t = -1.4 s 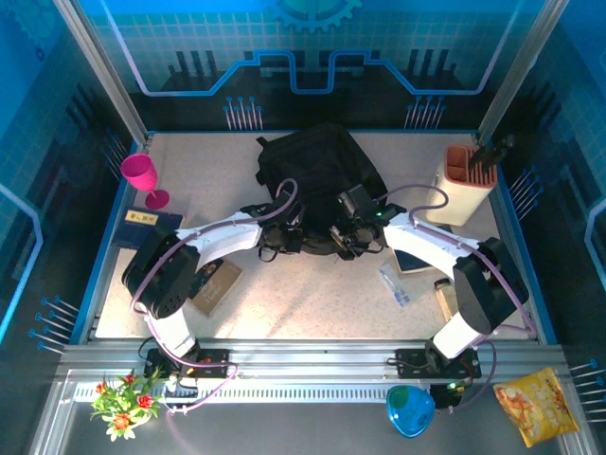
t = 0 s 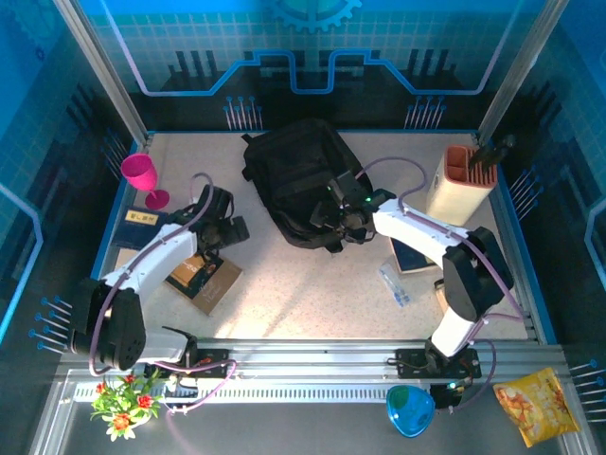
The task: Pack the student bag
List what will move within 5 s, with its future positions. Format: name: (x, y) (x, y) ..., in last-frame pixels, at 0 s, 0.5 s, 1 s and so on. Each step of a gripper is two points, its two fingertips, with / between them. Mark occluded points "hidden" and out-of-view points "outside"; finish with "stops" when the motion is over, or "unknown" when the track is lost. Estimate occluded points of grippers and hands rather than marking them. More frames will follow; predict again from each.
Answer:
brown and black book: (204, 278) (222, 273) (236, 269) (243, 266) (246, 264) (248, 261) (246, 244) (242, 223) (241, 204) (247, 193) (253, 181)
robot's left gripper: (208, 244)/(239, 233) (214, 267)/(237, 257) (248, 260)/(272, 250) (207, 279)/(224, 264) (218, 287)/(232, 272) (226, 282)/(239, 269) (240, 261)/(247, 251) (241, 256)/(243, 253) (239, 208)/(240, 204) (256, 193)/(256, 189) (258, 188)/(259, 184)
robot's right gripper: (320, 221)/(348, 233) (320, 215)/(352, 220) (316, 217)/(347, 220) (258, 245)/(277, 238) (261, 259)/(272, 255) (263, 258)/(272, 255) (268, 250)/(276, 249) (274, 251)/(288, 250) (292, 205)/(309, 226) (287, 194)/(297, 222) (283, 188)/(286, 200)

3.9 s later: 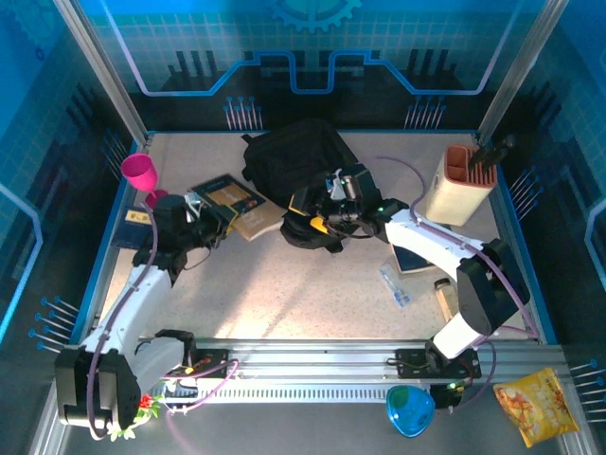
black backpack: (307, 183) (307, 183) (307, 183) (307, 183) (307, 183) (308, 184) (311, 185) (313, 186) (318, 188) stops
brown and black book: (240, 207) (245, 195) (251, 184) (293, 171) (369, 166) (399, 175) (394, 188) (390, 201) (372, 205) (370, 202) (363, 204)
robot's left gripper: (235, 217)/(237, 213) (255, 196)/(256, 192) (258, 188)/(258, 184) (259, 200)/(264, 185) (307, 208)/(324, 201) (351, 213)/(363, 213) (361, 211)/(362, 211) (358, 178)/(358, 178) (341, 183)/(357, 186) (306, 206)/(325, 215) (320, 192)/(323, 193)
robot's right gripper: (292, 207)/(311, 223) (287, 194)/(298, 222) (282, 188)/(287, 206) (302, 185)/(303, 188) (385, 173)/(387, 175) (428, 197)/(430, 199) (429, 202)/(431, 204) (417, 207)/(419, 209) (387, 208)/(388, 210) (385, 202)/(386, 204) (382, 207)/(383, 209)

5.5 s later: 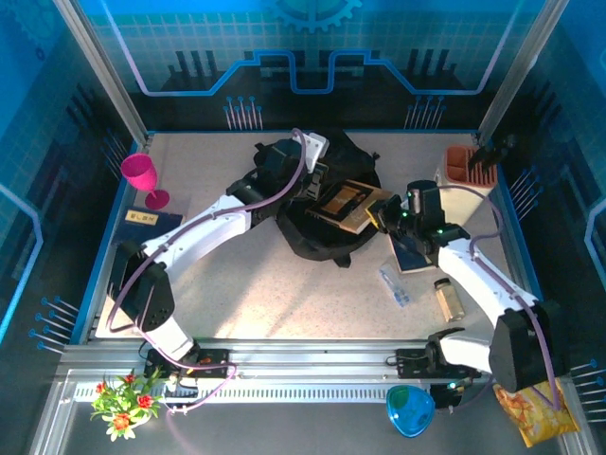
brown and black book: (349, 206) (327, 198) (305, 190) (308, 202) hidden hidden hidden hidden hidden hidden hidden
dark blue book with yellow label: (148, 230) (148, 230) (148, 230) (148, 230) (148, 230) (148, 230) (148, 230) (176, 238) (209, 246) (235, 251) (235, 251)
robot's left gripper: (322, 168)/(323, 168) (328, 172)/(329, 172) (323, 174)/(324, 174) (304, 183)/(317, 186) (213, 217)/(242, 203) (169, 235)/(195, 215) (168, 236)/(191, 215) (181, 241)/(200, 220) (246, 259)/(269, 242) (215, 261)/(231, 244) (212, 279)/(224, 263)
robot's right gripper: (369, 210)/(370, 212) (348, 193)/(349, 195) (321, 186)/(325, 196) (340, 196)/(356, 216) (353, 196)/(382, 210) (334, 202)/(365, 210) (333, 200)/(362, 209) (336, 197)/(366, 206) (333, 203)/(363, 212) (281, 217)/(304, 214) (249, 235)/(264, 228)

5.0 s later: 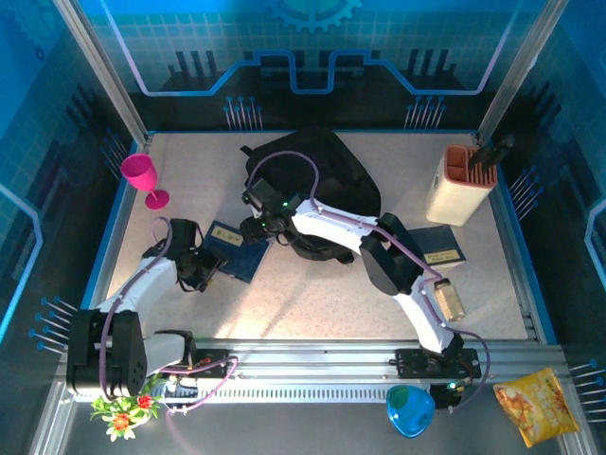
dark blue book with yellow label: (235, 251) (235, 251) (237, 250) (240, 249) (242, 247) (242, 244) (243, 240) (231, 209) (256, 184) (267, 171) (313, 171)
robot's left gripper: (212, 279)/(224, 263) (218, 277)/(228, 264) (224, 269)/(233, 258) (230, 265)/(237, 254) (225, 270)/(234, 257) (232, 262)/(236, 254) (239, 249)/(240, 247) (227, 217)/(228, 214) (253, 193)/(253, 191) (265, 180)/(265, 178) (266, 188)/(269, 178)
robot's right gripper: (249, 235)/(264, 228) (250, 242)/(259, 238) (255, 246)/(262, 244) (263, 246)/(270, 244) (265, 246)/(271, 245) (265, 246)/(271, 245) (266, 248)/(275, 246) (292, 205)/(311, 214) (295, 191)/(305, 212) (284, 178)/(289, 193) (291, 187)/(292, 189)

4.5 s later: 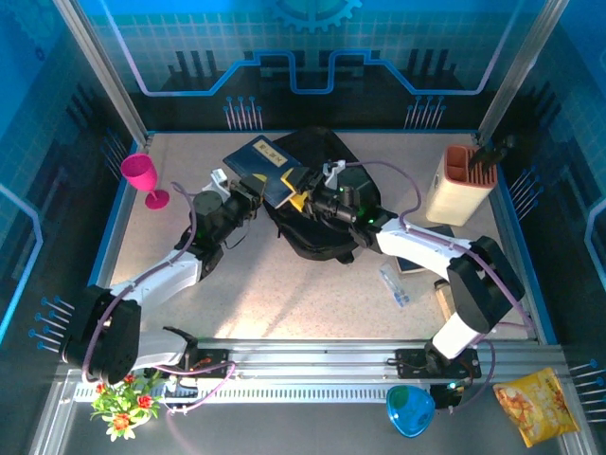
dark blue book with yellow label: (267, 171) (313, 171) (359, 171) (403, 179) (419, 193) (420, 193) (386, 209) (354, 215) (325, 206) (309, 199) hidden
robot's left gripper: (265, 180)/(265, 178) (266, 188)/(269, 177) (296, 208)/(314, 201) (356, 218)/(372, 219) (366, 223)/(374, 224) (364, 216)/(365, 216) (356, 182)/(357, 182) (357, 180)/(357, 180) (353, 179)/(353, 179) (330, 171)/(330, 171) (316, 192)/(332, 188)
robot's right gripper: (284, 178)/(289, 193) (292, 187)/(293, 189) (362, 180)/(364, 181) (410, 193)/(412, 194) (423, 205)/(426, 207) (425, 206)/(427, 208) (405, 220)/(407, 221) (363, 220)/(364, 222) (333, 209)/(334, 211) (322, 216)/(333, 229) (364, 208)/(382, 224)

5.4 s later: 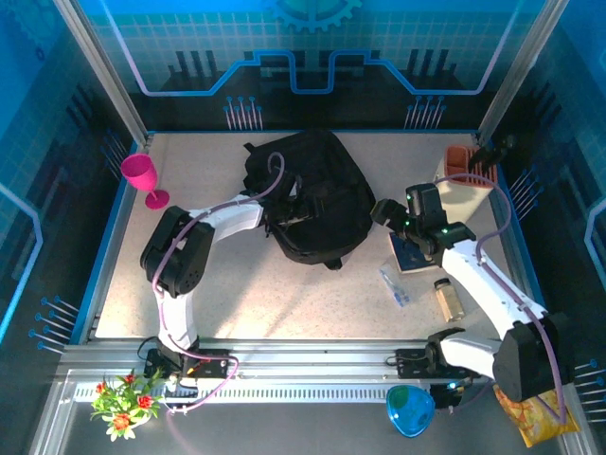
black backpack: (311, 194) (288, 194) (282, 195) stops
dark blue book with yellow label: (427, 248) (427, 248) (425, 248) (396, 246) (367, 244) (367, 244) (369, 244) (369, 242) (362, 232) (353, 217) (347, 208)
robot's left gripper: (300, 216)/(318, 210) (264, 202)/(282, 193) (250, 203)/(272, 191) (257, 202)/(282, 190) (301, 208)/(327, 204) (348, 236)/(360, 237) (351, 249)/(355, 250) (351, 250)/(353, 250) (351, 248)/(355, 249) (317, 196)/(339, 192) (318, 204)/(335, 197)
robot's right gripper: (379, 212)/(404, 227) (387, 223)/(413, 235) (382, 224)/(406, 236) (338, 228)/(359, 235) (358, 224)/(379, 232) (379, 247)/(392, 255) (377, 252)/(388, 259) (377, 246)/(386, 251) (382, 243)/(382, 243) (379, 217)/(380, 217) (363, 210)/(363, 211)

